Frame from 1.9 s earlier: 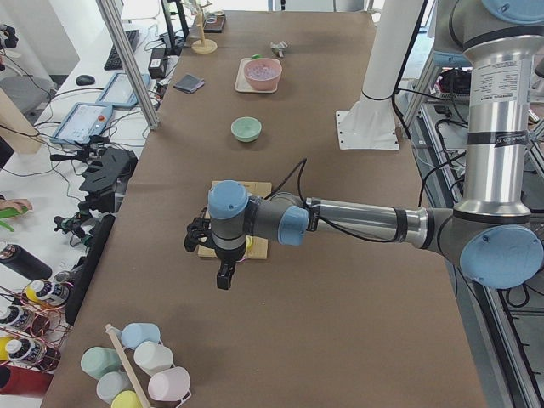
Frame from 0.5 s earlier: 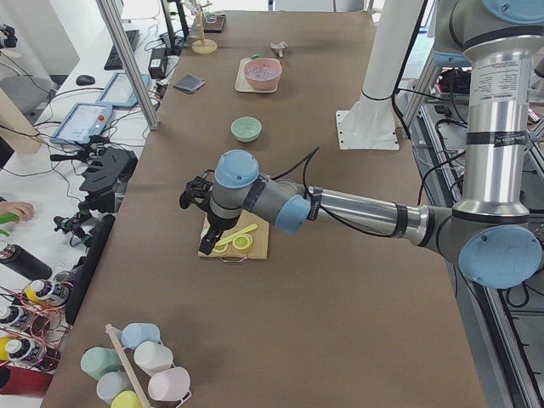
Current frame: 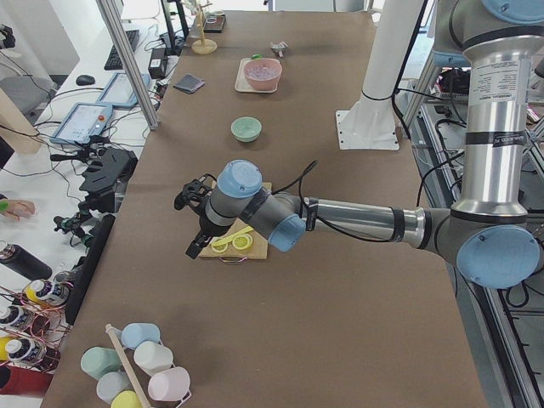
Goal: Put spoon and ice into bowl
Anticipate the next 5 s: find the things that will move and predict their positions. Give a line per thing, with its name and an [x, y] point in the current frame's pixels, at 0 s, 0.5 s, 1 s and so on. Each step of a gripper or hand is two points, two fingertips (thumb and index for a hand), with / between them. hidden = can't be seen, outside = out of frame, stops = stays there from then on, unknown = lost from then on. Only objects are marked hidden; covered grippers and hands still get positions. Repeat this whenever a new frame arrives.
white spoon: hidden hidden [233, 198] [233, 198] [233, 198] [233, 198] [233, 193] [234, 181] [235, 158] [236, 135] [238, 131]
human hand: [19, 219]/[31, 215] [9, 211]/[18, 205] [6, 206]/[15, 199] [12, 206]/[22, 200] [9, 206]/[18, 199] [11, 205]/[20, 198] [11, 205]/[21, 199] [8, 206]/[19, 203] [8, 211]/[22, 206] [8, 216]/[25, 209] [9, 217]/[27, 211]
robot's left gripper: [193, 254]/[212, 231] [194, 224]/[211, 202] [209, 199]/[219, 178] [218, 199]/[224, 180] [222, 205]/[227, 188] [226, 203]/[230, 192] [229, 199]/[230, 196] [227, 181]/[227, 178] [229, 147]/[229, 144] [238, 132]/[237, 129] [242, 132]/[240, 124]
robot's right gripper: [265, 6]/outside [258, 19]/[250, 11] [253, 39]/[246, 31] [255, 50]/[250, 40] [257, 56]/[252, 45] [257, 56]/[253, 45] [257, 57]/[253, 46] [257, 58]/[253, 47] [257, 63]/[255, 52] [257, 69]/[258, 60] [257, 72]/[259, 62]

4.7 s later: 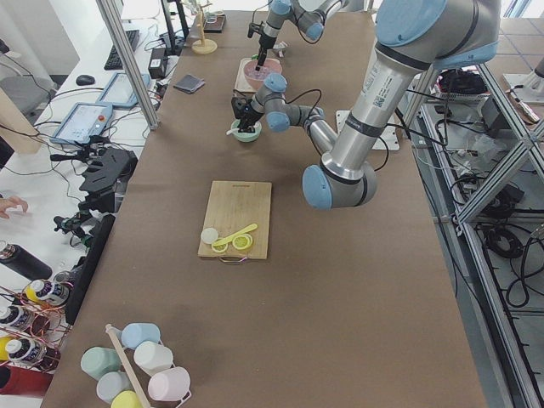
clear ice cube: hidden hidden [267, 76] [267, 76] [267, 76] [267, 76] [267, 76] [266, 77] [261, 80] [256, 90] [253, 100]
human hand: [8, 217]/[26, 211] [9, 217]/[27, 211] [10, 218]/[27, 212] [10, 218]/[27, 212] [10, 218]/[27, 212] [10, 218]/[27, 212] [9, 224]/[22, 218] [9, 232]/[16, 226] [10, 231]/[16, 226] [8, 230]/[15, 224] [6, 227]/[13, 222]
robot's left gripper: [239, 132]/[239, 129] [246, 131]/[243, 116] [242, 140]/[244, 122] [237, 149]/[241, 131] [237, 150]/[241, 131] [237, 150]/[241, 132] [237, 150]/[241, 132] [237, 150]/[241, 131] [225, 154]/[232, 135] [196, 197]/[210, 177] [186, 278]/[202, 251]
robot's right gripper: [257, 71]/[258, 61] [258, 72]/[259, 62] [260, 72]/[261, 62] [263, 76]/[266, 67] [266, 79]/[268, 73] [267, 80]/[269, 76] [268, 81]/[270, 77] [267, 80]/[268, 77] [257, 78]/[258, 75] [254, 87]/[254, 84] [253, 101]/[254, 98]

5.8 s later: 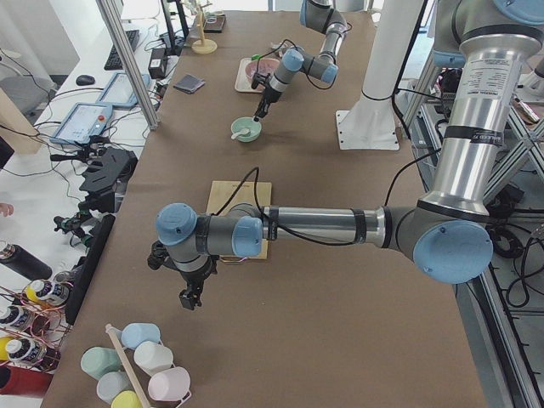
human hand: [4, 214]/[13, 212] [6, 213]/[14, 210] [10, 221]/[23, 219] [10, 223]/[24, 221] stops
robot's left gripper: [199, 303]/[213, 274] [199, 302]/[213, 273] [201, 304]/[215, 275] [220, 315]/[227, 284] [231, 310]/[231, 279] [237, 308]/[238, 277] [239, 307]/[240, 275] [238, 306]/[239, 275] [239, 306]/[239, 275] [238, 304]/[239, 273] [234, 296]/[236, 266]
robot's right gripper: [255, 122]/[255, 118] [255, 126]/[256, 119] [253, 124]/[254, 112] [241, 105]/[243, 95] [239, 68]/[240, 59] [251, 37]/[249, 28] [269, 15]/[265, 6] [288, 3]/outside [281, 1]/outside [285, 9]/[286, 2] [286, 10]/[286, 3]

